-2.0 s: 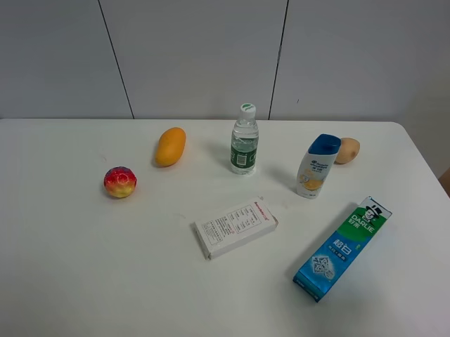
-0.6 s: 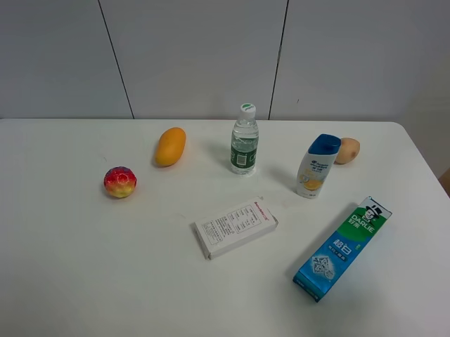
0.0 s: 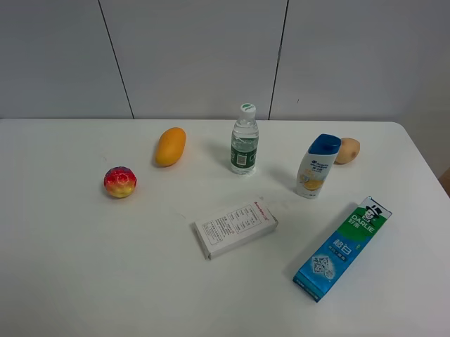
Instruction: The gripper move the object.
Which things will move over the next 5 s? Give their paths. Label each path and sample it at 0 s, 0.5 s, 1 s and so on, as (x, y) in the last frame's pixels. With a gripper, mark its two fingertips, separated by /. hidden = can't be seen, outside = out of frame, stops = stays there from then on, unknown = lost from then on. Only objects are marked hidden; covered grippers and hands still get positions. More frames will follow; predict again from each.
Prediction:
tan potato: (347, 151) (347, 151) (347, 151) (347, 151) (347, 151) (346, 151) (345, 150) (332, 108) (312, 45) (256, 10) (146, 78)
black robot gripper: outside (437, 36)/(449, 62) (375, 102)/(433, 126) (349, 116)/(393, 142) (330, 132)/(362, 160) (332, 136)/(355, 160) (334, 140)/(348, 161) outside outside (229, 1)/(235, 14) (136, 71)/(139, 90)

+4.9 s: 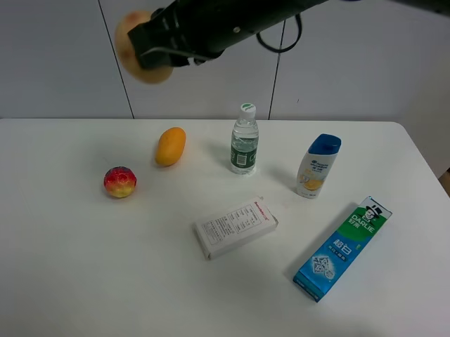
tan potato: (144, 47) (153, 172) (166, 179) (177, 184) (183, 185) stops
black robot gripper: (136, 39)/(142, 60) (138, 167)/(131, 181) (150, 177)/(144, 194) (152, 185)/(156, 203) (140, 159)/(154, 182) (170, 88)/(181, 134) (317, 26)/(323, 48) outside outside outside outside

